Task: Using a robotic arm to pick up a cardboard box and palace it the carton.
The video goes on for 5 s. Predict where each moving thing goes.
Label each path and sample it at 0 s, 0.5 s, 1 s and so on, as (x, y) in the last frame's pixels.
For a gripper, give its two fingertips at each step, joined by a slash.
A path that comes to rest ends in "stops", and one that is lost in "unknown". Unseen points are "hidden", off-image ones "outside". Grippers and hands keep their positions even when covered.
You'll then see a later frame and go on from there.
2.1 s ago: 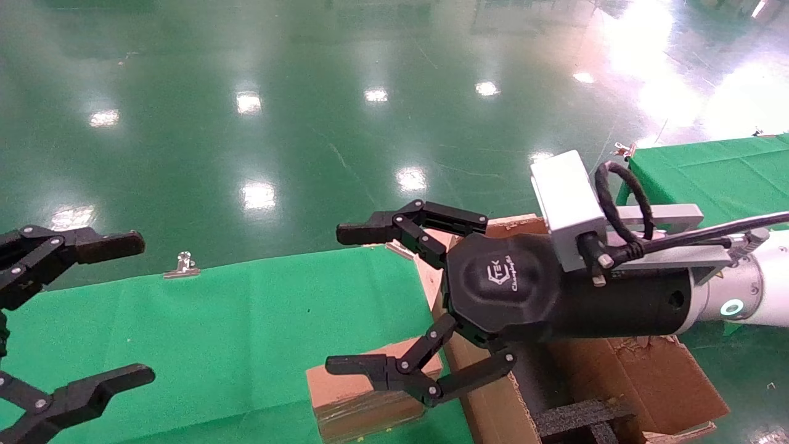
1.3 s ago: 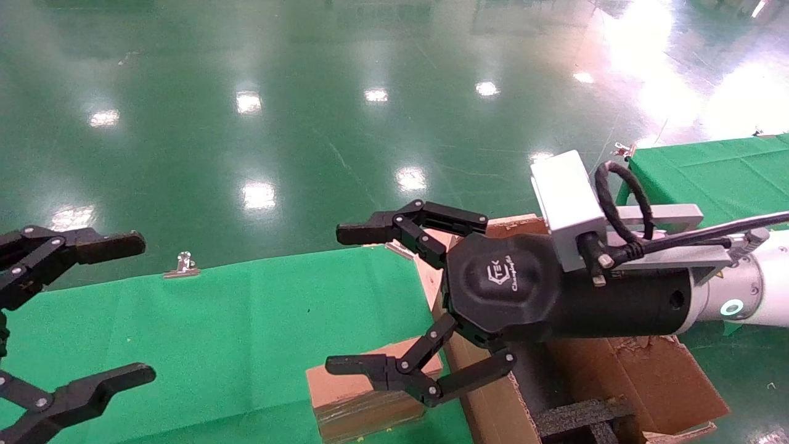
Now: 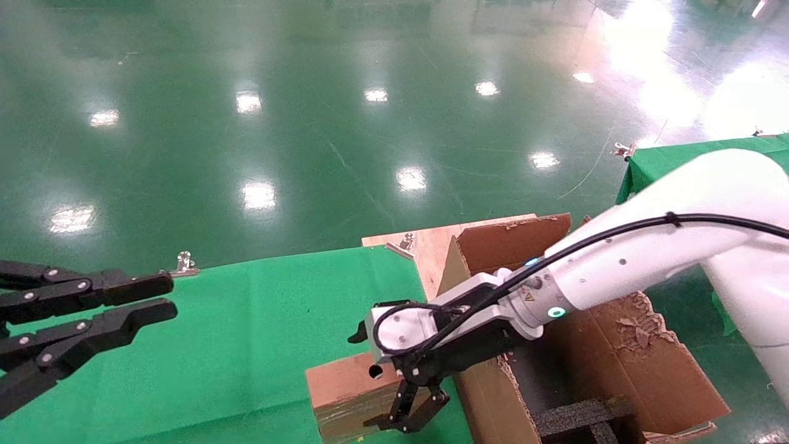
small brown cardboard box: (372, 391) (372, 391) (372, 391) (370, 386) (364, 375) (353, 325) (357, 256) (483, 229) (611, 267) (640, 285) (638, 292)
robot's left gripper: (74, 338)/(72, 306) (75, 325)/(75, 317) (75, 325)/(74, 317) (73, 340)/(71, 303) (60, 372)/(55, 282) (43, 395)/(39, 271) stops
robot's right gripper: (372, 417)/(358, 351) (391, 407)/(368, 349) (389, 401)/(366, 346) (385, 398)/(367, 355) (374, 384)/(366, 364) (362, 312)/(357, 298) (381, 243)/(375, 229) (492, 227)/(488, 214) (616, 262)/(613, 250) (651, 283)/(649, 272) (641, 284)/(645, 277)

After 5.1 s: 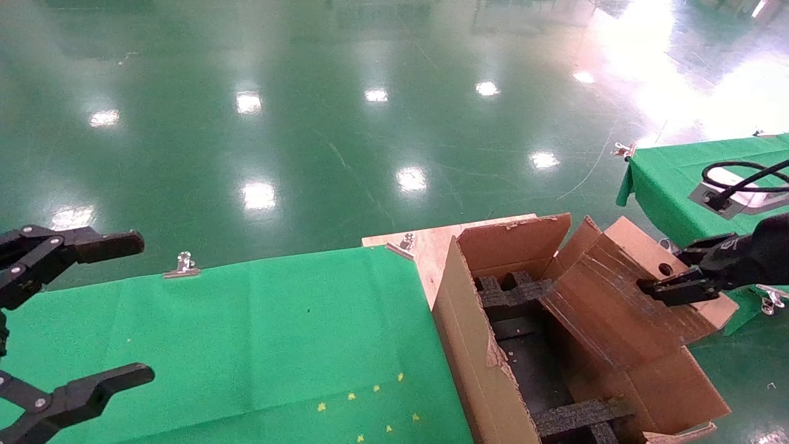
small brown cardboard box: (637, 294) (634, 303) (631, 313) (626, 323) (612, 333) (598, 343) (588, 351) (584, 353) (576, 354) stops
robot's right gripper: (642, 287)/(646, 281) (643, 297)/(649, 294) (644, 302)/(650, 299) (629, 307)/(636, 305) (611, 315)/(617, 313) (592, 332)/(598, 330) (581, 346)/(587, 344) (580, 346)/(586, 344) (576, 337)/(592, 331) (565, 287)/(594, 277) (512, 223)/(545, 208)

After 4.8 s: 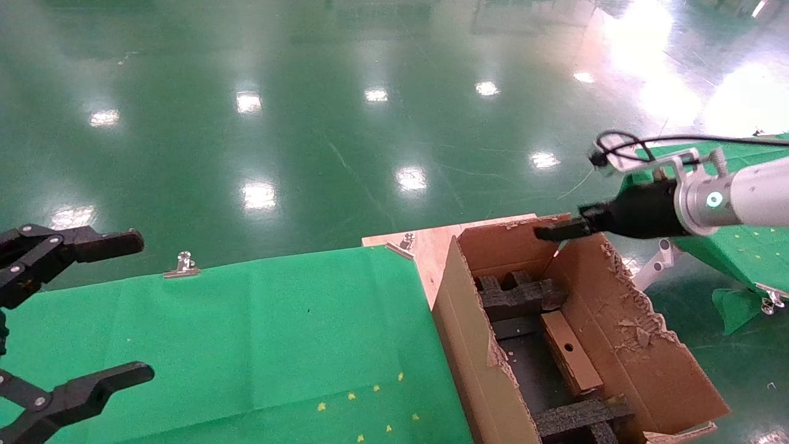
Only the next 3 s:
robot's right gripper: (538, 240)/(570, 226) (486, 217)/(517, 203) (460, 224)/(488, 206) (399, 250)/(423, 216) (353, 283)/(371, 227) (332, 322)/(343, 238) (340, 351)/(346, 245)

